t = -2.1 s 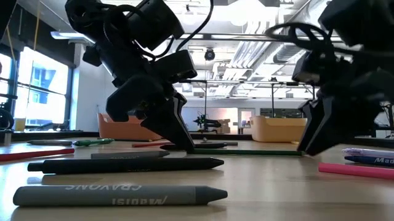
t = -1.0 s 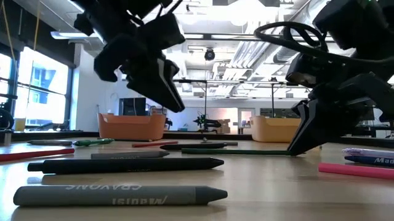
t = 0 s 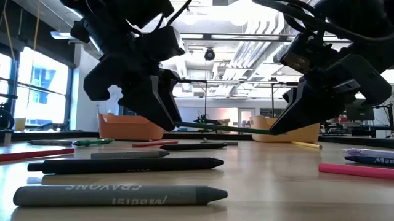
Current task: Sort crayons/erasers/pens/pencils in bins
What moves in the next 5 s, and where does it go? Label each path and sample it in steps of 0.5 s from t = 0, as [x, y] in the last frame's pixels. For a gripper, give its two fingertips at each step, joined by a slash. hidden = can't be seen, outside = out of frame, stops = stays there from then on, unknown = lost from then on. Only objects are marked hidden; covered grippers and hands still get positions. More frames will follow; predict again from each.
green pencil: [230, 128] [230, 128] [224, 129] [199, 111] [108, 80] hidden hidden hidden hidden hidden hidden
robot's left gripper: [180, 125]/[173, 129] [176, 128]/[174, 129] [172, 130]/[172, 131] [147, 111]/[146, 111] [36, 74]/[36, 74] outside outside outside outside outside outside
robot's right gripper: [273, 131]/[273, 131] [272, 130]/[272, 130] [268, 118]/[265, 119] [272, 90]/[269, 92] [272, 94]/[272, 94] stops

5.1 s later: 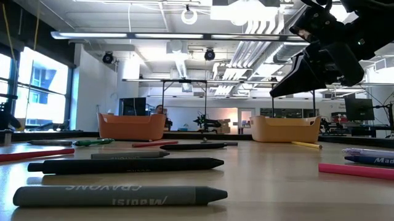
lavender pen: [374, 153] [374, 153] [374, 153] [374, 153] [374, 153] [374, 153] [374, 153] [366, 152] [323, 135] [262, 107] [275, 110]
robot's left gripper: outside [78, 9]/[78, 9] [148, 22]/[148, 22] [150, 38]/[150, 38] [149, 46]/[149, 46] [149, 51]/[149, 51] [148, 56]/[148, 56] stops
robot's right gripper: [271, 94]/[271, 94] [262, 77]/[262, 77] [250, 59]/[250, 59] [226, 68]/[226, 68] [246, 110]/[246, 110] [332, 125]/[331, 125] [381, 161]/[386, 159] [377, 163]/[377, 162] [308, 131]/[308, 130] [250, 103]/[250, 102] [265, 110]/[265, 109]

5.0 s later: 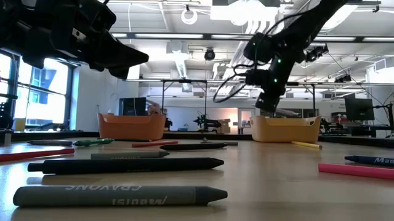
lavender pen: [275, 110] [281, 121] hidden hidden hidden hidden hidden hidden hidden hidden hidden
red pencil: [155, 144] [155, 144] [155, 144] [155, 144] [155, 144] [154, 143] [151, 143] [149, 143] [146, 142] [144, 142] [142, 143]
robot's left gripper: [147, 57]/[147, 57] [147, 57]/[147, 57] [142, 71]/[142, 71] [137, 72]/[137, 72] [135, 76]/[135, 76] [152, 94]/[152, 94] [158, 125]/[160, 125] [159, 140]/[161, 141] [154, 144]/[154, 145] [150, 145]/[150, 145] [152, 133]/[152, 133]
robot's right gripper: [265, 110]/[265, 109] [269, 121]/[269, 121] [272, 126]/[274, 123] [267, 103]/[267, 103] [241, 78]/[241, 78] [256, 91]/[256, 91] [256, 84]/[256, 84] [256, 86]/[256, 86] [257, 86]/[257, 86] [257, 86]/[257, 86] [258, 90]/[258, 90]

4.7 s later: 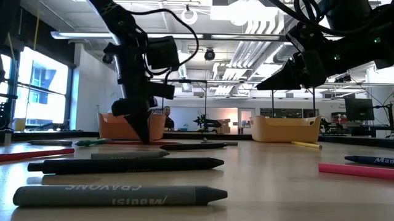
red pencil: [143, 142] [142, 143] [141, 143] [140, 144] [140, 144] [140, 139] [140, 129] [146, 135] [153, 144] stops
robot's left gripper: [146, 143]/[146, 143] [149, 134]/[149, 134] [144, 144]/[144, 144] [147, 144]/[145, 145] [146, 152]/[144, 153] [144, 142]/[144, 142] [150, 121]/[150, 121] [157, 131]/[157, 131] [162, 146]/[162, 146] [157, 132]/[156, 132] [137, 132]/[136, 133]
robot's right gripper: [257, 87]/[257, 87] [259, 91]/[259, 91] [259, 92]/[259, 92] [259, 92]/[259, 92] [259, 93]/[259, 93] [259, 93]/[259, 93] [261, 96]/[261, 96] [262, 99]/[262, 99] [263, 99]/[263, 99] [259, 91]/[259, 91] [224, 91]/[224, 91]

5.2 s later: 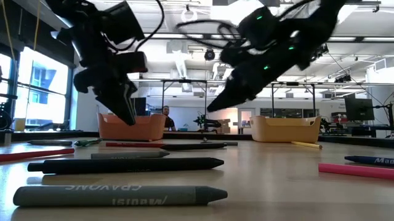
red pencil: [151, 145] [151, 145] [151, 145] [151, 145] [151, 144] [148, 141] [146, 140] [146, 133] [128, 109] [61, 76] [22, 46]
robot's left gripper: [133, 123]/[132, 123] [130, 118]/[130, 118] [133, 117]/[132, 117] [133, 117]/[132, 117] [132, 118]/[130, 118] [129, 136]/[124, 140] [130, 142]/[126, 145] [126, 143]/[126, 143] [116, 118]/[116, 118] [29, 76]/[29, 76] outside
robot's right gripper: [207, 113]/[207, 113] [192, 141]/[192, 141] [193, 143]/[193, 142] [191, 148]/[192, 148] [189, 147]/[189, 147] [186, 144]/[186, 144] [184, 143]/[184, 143] [185, 136]/[185, 136] [223, 102]/[223, 102] [248, 104]/[248, 104] [248, 103]/[248, 103]

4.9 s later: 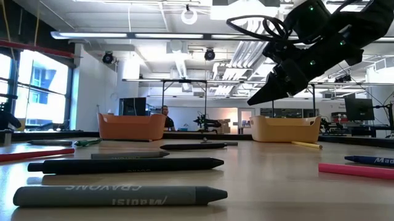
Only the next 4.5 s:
robot's left gripper: outside outside outside outside outside [79, 29]/[79, 29] [159, 61]/[159, 61] [197, 110]/[197, 110] [207, 133]/[207, 133] [204, 142]/[205, 143]
robot's right gripper: [248, 103]/[248, 103] [247, 102]/[247, 102] [247, 102]/[247, 102] [247, 102]/[247, 102] [247, 102]/[247, 102] [245, 75]/[245, 75] [243, 76]/[243, 76] [240, 84]/[240, 84] stops

